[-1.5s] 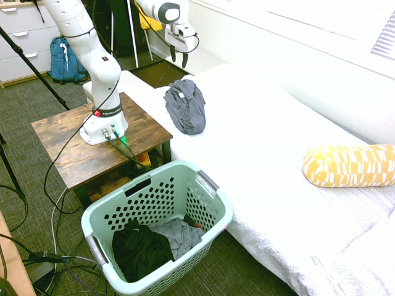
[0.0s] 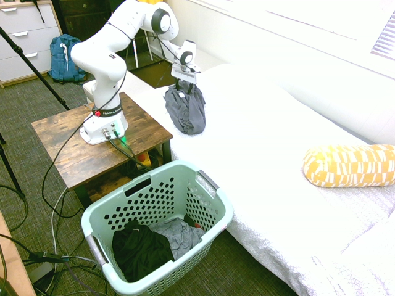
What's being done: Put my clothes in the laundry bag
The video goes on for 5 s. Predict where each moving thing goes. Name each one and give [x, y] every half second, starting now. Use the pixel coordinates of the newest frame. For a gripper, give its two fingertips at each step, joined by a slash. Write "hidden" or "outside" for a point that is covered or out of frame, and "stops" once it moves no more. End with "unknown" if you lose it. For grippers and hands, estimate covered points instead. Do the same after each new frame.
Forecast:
gray shirt: [186, 107] [186, 107] [186, 108] [186, 109] [186, 111] [198, 116] [210, 120] [192, 148] [169, 180] [165, 200] [168, 216]
robot gripper: [177, 90]/[188, 94] [180, 93]/[191, 97] [182, 95]/[190, 98] [185, 97]/[188, 98] [186, 97]/[189, 99] [198, 91]/[202, 92] [210, 84]/[214, 85] [192, 111]/[196, 112] [169, 143]/[173, 144] [168, 154]/[175, 157] [176, 158]/[184, 163]

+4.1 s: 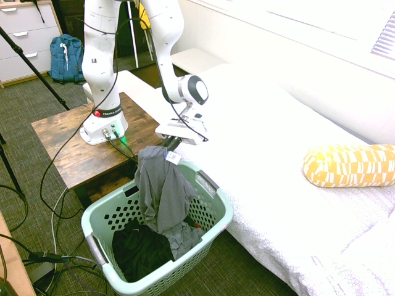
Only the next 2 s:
gray shirt: [163, 189] [166, 204] [168, 220] [171, 234] [171, 234]
robot gripper: [163, 151]/[167, 153] [170, 155]/[177, 159] [178, 159]/[187, 165] [186, 160]/[198, 167] [209, 110]/[217, 117]

